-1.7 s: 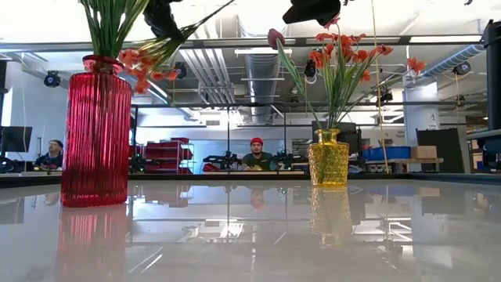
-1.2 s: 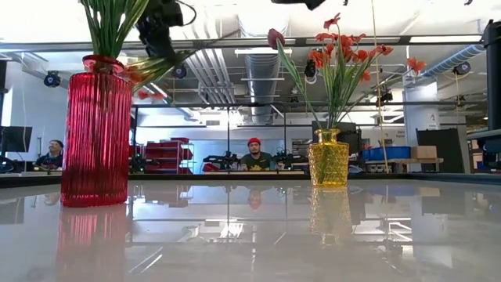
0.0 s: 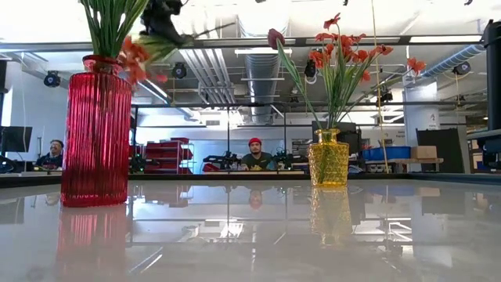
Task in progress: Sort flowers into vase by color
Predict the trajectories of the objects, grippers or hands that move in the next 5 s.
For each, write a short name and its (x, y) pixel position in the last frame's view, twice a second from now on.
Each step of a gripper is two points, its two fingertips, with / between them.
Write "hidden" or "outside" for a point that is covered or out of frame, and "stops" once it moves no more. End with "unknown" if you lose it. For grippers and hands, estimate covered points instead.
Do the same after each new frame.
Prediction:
orange-red flower bunch: (149, 53) (150, 16) (156, 10) (162, 4) (166, 6) (186, 3) hidden hidden hidden hidden hidden
robot's left gripper: (181, 47)/(181, 47) (177, 14)/(177, 14) (182, 0)/(182, 0) outside outside outside outside outside outside outside outside
robot's right gripper: outside (212, 4)/outside (212, 6)/outside (214, 7)/outside (214, 4)/(214, 3) outside outside outside outside outside outside

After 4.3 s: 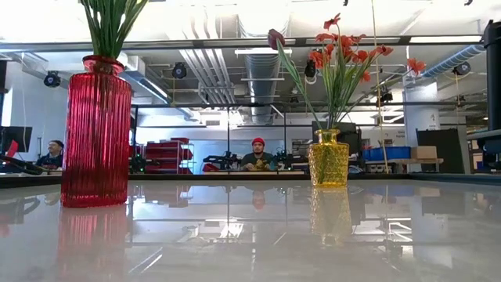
orange-red flower bunch: hidden hidden hidden hidden hidden hidden (368, 6) (340, 19) (334, 34) (323, 39) (315, 47)
robot's right gripper: outside outside outside outside outside outside outside (334, 34)/(335, 34) (330, 54)/(330, 54) (320, 77)/(320, 77) (315, 90)/(315, 90)

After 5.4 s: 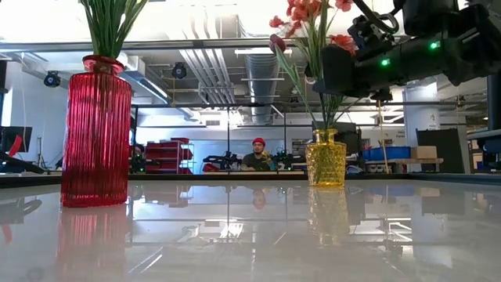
orange-red flower bunch: (315, 45) (305, 67) (302, 65) stops
robot's left gripper: outside outside outside outside outside outside outside outside (102, 15)/(102, 15) (122, 41)/(122, 41) (121, 27)/(121, 27)
robot's right gripper: (314, 89)/(315, 89) (310, 86)/(320, 90) (316, 59)/(327, 66) (330, 30)/(337, 38) outside outside outside outside outside outside outside

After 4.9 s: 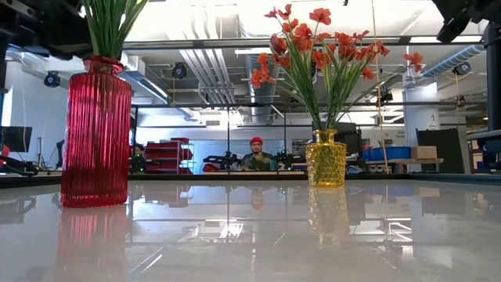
robot's left gripper: (123, 34)/(123, 34) (120, 17)/(120, 17) (109, 15)/(109, 15) (109, 25)/(109, 25) (117, 57)/(117, 57) (119, 66)/(119, 66) (119, 71)/(119, 71) (120, 76)/(120, 76) (121, 79)/(121, 79) stops
robot's right gripper: outside outside outside outside outside outside outside (404, 35)/(403, 36) (393, 77)/(391, 78) (393, 82)/(391, 84) (393, 83)/(391, 84)

